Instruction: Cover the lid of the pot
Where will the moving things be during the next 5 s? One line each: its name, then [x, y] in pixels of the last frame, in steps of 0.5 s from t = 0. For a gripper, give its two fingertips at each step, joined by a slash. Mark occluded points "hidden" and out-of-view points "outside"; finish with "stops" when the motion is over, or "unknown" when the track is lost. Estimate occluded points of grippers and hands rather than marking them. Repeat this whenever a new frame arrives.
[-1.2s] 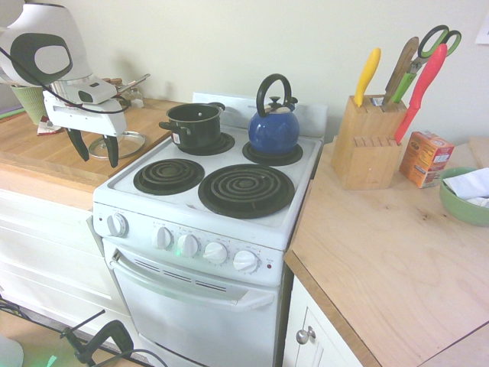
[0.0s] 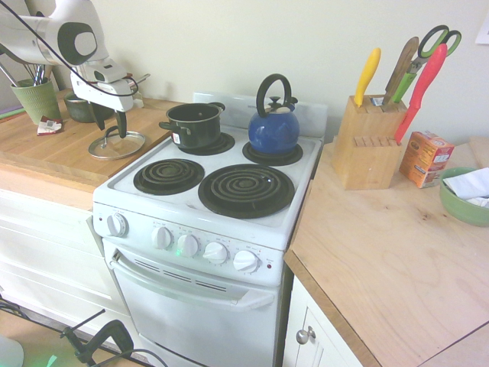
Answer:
glass pot lid: [117, 144] [117, 144] [117, 144] [117, 144] [119, 133] [146, 118] [178, 100] [193, 102] [196, 106] stops
gripper: [122, 135]/[104, 128] [124, 139]/[106, 132] [124, 139]/[109, 133] [118, 137]/[113, 135] [118, 125]/[118, 125] [138, 88]/[138, 88] [182, 92]/[182, 92] [195, 94]/[195, 94] [197, 98]/[197, 98] stops

